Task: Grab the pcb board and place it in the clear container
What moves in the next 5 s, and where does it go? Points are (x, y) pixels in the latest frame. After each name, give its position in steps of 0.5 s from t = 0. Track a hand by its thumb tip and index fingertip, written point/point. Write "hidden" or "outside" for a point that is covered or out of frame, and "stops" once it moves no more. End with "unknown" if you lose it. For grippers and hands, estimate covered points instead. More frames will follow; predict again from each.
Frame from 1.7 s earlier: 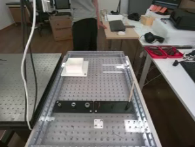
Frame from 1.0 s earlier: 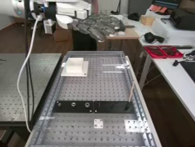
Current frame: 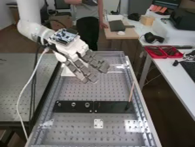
white and gray robot hand: (102, 65)/(107, 72) (101, 75)/(105, 82) (100, 84)/(103, 92) (100, 95)/(104, 108) (100, 101)/(104, 116) (101, 103)/(105, 118) (101, 104)/(105, 119) (100, 106)/(104, 120) (100, 107)/(104, 122) stops
human hand in black glove on the left: (93, 2)/(96, 5) (95, 6)/(97, 9) (97, 10)/(99, 13) (99, 13)/(100, 18) (99, 15)/(100, 19) (100, 16)/(101, 20) (99, 17)/(100, 21) (99, 18)/(100, 22) (99, 19)/(100, 23) stops

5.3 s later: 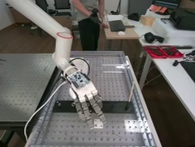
white and gray robot hand: (101, 108)/(105, 123) (100, 109)/(104, 125) (100, 108)/(105, 124) (100, 107)/(106, 125) (100, 107)/(106, 124) (100, 106)/(107, 123) (102, 100)/(110, 117) (108, 80)/(118, 94) (117, 55)/(133, 55) (119, 44)/(135, 43) (118, 48)/(134, 48)
human hand in black glove on the left: (100, 20)/(101, 24) (100, 20)/(101, 24) (100, 21)/(101, 24) (100, 21)/(101, 24) (100, 21)/(102, 24) (100, 20)/(102, 24) (101, 16)/(103, 18) (102, 8)/(105, 10) (102, 4)/(107, 4) (103, 4)/(107, 3) (103, 7)/(107, 7)

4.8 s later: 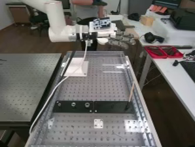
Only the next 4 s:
white and gray robot hand: (119, 44)/(134, 42) (117, 55)/(133, 57) (117, 53)/(132, 55) (117, 52)/(132, 54) (116, 44)/(130, 46) (114, 32)/(126, 33) (111, 26)/(124, 29) (110, 25)/(123, 28) (110, 24)/(123, 27)
human hand in black glove on the left: (103, 4)/(107, 4) (102, 10)/(107, 11) (102, 7)/(106, 8) (101, 5)/(106, 5) (101, 3)/(105, 4) outside outside outside outside
bare human hand on the right: outside (102, 29)/(108, 28) (104, 27)/(110, 27) (106, 26)/(112, 25) (109, 26)/(115, 25) (110, 26)/(117, 26) outside outside outside

